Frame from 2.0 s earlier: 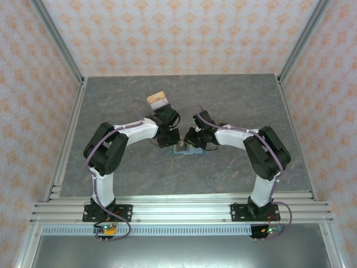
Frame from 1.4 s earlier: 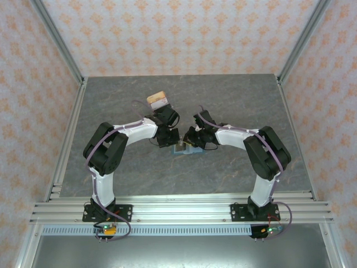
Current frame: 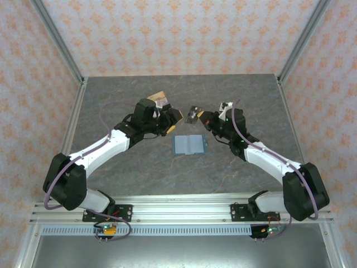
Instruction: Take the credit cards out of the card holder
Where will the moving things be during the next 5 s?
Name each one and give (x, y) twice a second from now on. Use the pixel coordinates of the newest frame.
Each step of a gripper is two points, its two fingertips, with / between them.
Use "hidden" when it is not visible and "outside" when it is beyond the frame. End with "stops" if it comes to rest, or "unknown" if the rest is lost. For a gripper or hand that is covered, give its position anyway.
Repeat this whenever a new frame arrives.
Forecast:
black credit card: (194, 114) (193, 109) (192, 104) (192, 103) (179, 107) (169, 105) (165, 101) (164, 104) (165, 105) (165, 106) (163, 107)
robot's left gripper: (175, 126)/(182, 117) (186, 117)/(189, 111) (187, 113)/(188, 111) (188, 110)/(188, 110) (180, 112)/(180, 111) (159, 103)/(159, 103) (162, 103)/(162, 103) (160, 104)/(160, 104) (160, 106)/(160, 106) (159, 107)/(159, 107) (154, 103)/(159, 106)
robot's right gripper: (199, 115)/(199, 115) (197, 107)/(197, 107) (197, 106)/(197, 106) (198, 107)/(198, 107) (198, 112)/(205, 123) (201, 118)/(213, 130) (201, 121)/(214, 132) (200, 119)/(212, 131) (200, 118)/(211, 130) (199, 116)/(209, 129) (198, 116)/(208, 129)

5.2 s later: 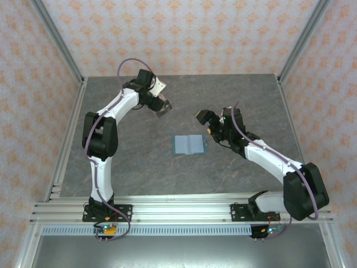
robot's left gripper: (153, 101)/(160, 106) (146, 103)/(157, 105) (161, 134)/(168, 133) (175, 144)/(180, 143) (176, 145)/(181, 144) (175, 148)/(180, 147) (180, 149)/(182, 148) (167, 134)/(176, 132) (104, 126)/(124, 118) (93, 130)/(113, 123) (103, 125)/(124, 122)
robot's right gripper: (198, 116)/(208, 129) (193, 124)/(204, 132) (190, 139)/(199, 142) (195, 142)/(204, 144) (195, 144)/(204, 146) (196, 146)/(202, 148) (194, 147)/(197, 148) (193, 132)/(206, 136) (238, 113)/(259, 121) (252, 120)/(272, 129) (248, 121)/(268, 128)

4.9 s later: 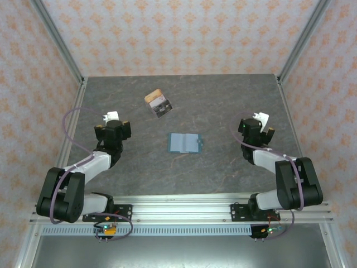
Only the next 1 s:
robot's right gripper: (249, 122)/(268, 128) (243, 123)/(262, 128) (242, 122)/(261, 127)

